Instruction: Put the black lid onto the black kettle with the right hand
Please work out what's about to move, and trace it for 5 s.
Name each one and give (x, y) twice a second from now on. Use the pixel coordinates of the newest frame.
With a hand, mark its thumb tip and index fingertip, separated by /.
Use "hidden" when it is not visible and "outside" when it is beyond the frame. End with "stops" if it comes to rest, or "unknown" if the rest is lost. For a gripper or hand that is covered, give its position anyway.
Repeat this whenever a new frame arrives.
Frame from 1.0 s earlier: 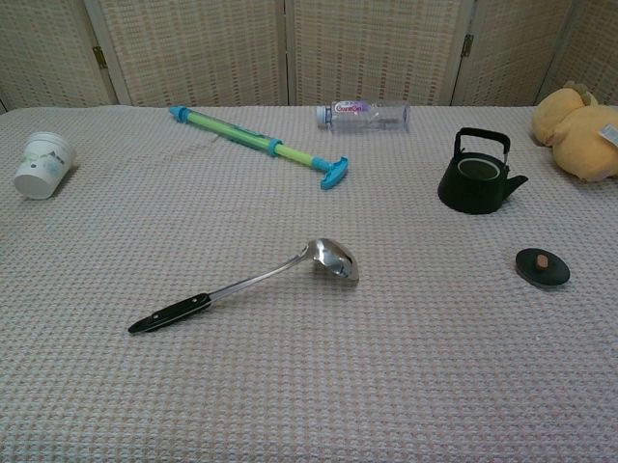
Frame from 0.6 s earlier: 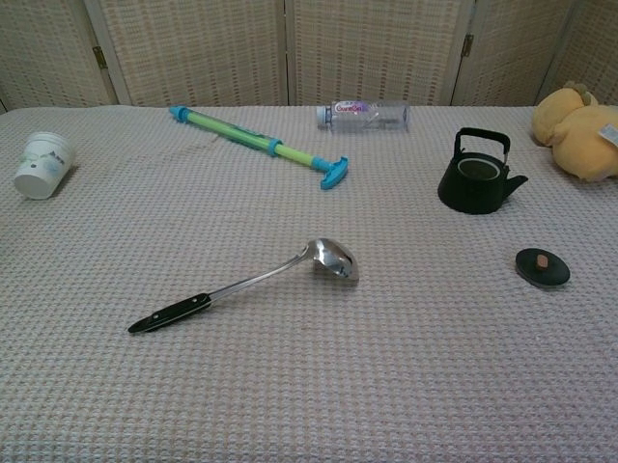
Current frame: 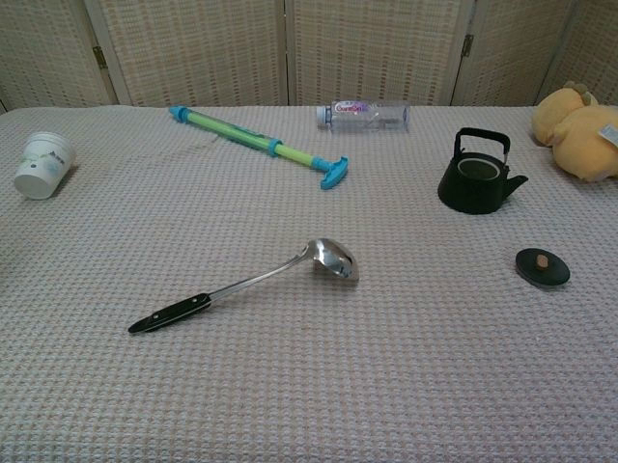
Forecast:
black kettle lid with brown knob: (543, 268) (543, 268) (543, 268) (543, 268) (543, 268) (545, 269) (538, 258) (497, 175) (488, 159) (492, 157) (479, 166)
right robot hand: outside outside (576, 275)/(530, 231) (569, 280)/(529, 241) (560, 284)/(522, 246) (554, 290)/(517, 253) (546, 280)/(510, 242) (502, 193)/(474, 162) (492, 175)/(469, 148) (495, 171)/(473, 147) (500, 170)/(469, 136)

